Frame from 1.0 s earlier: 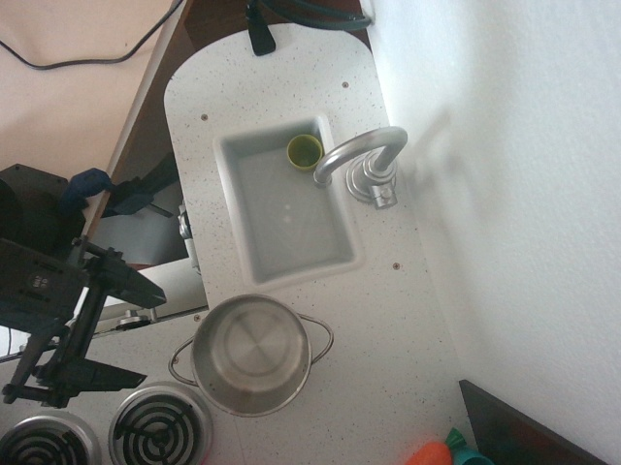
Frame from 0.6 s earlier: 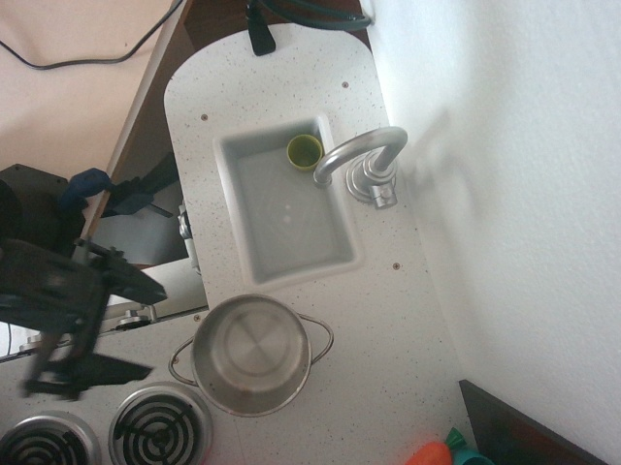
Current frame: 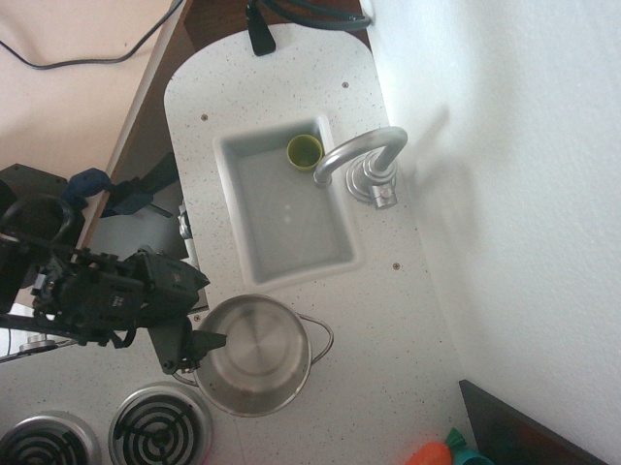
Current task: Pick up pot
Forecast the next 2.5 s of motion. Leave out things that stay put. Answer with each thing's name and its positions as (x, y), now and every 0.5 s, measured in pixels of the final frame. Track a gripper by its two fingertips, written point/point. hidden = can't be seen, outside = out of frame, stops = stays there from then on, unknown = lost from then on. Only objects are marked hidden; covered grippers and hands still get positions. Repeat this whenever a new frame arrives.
black robot gripper: (210, 282)/(227, 340) (218, 272)/(235, 318) (226, 265)/(244, 306) (234, 285)/(244, 305) (240, 294)/(249, 309) (242, 294)/(249, 307)

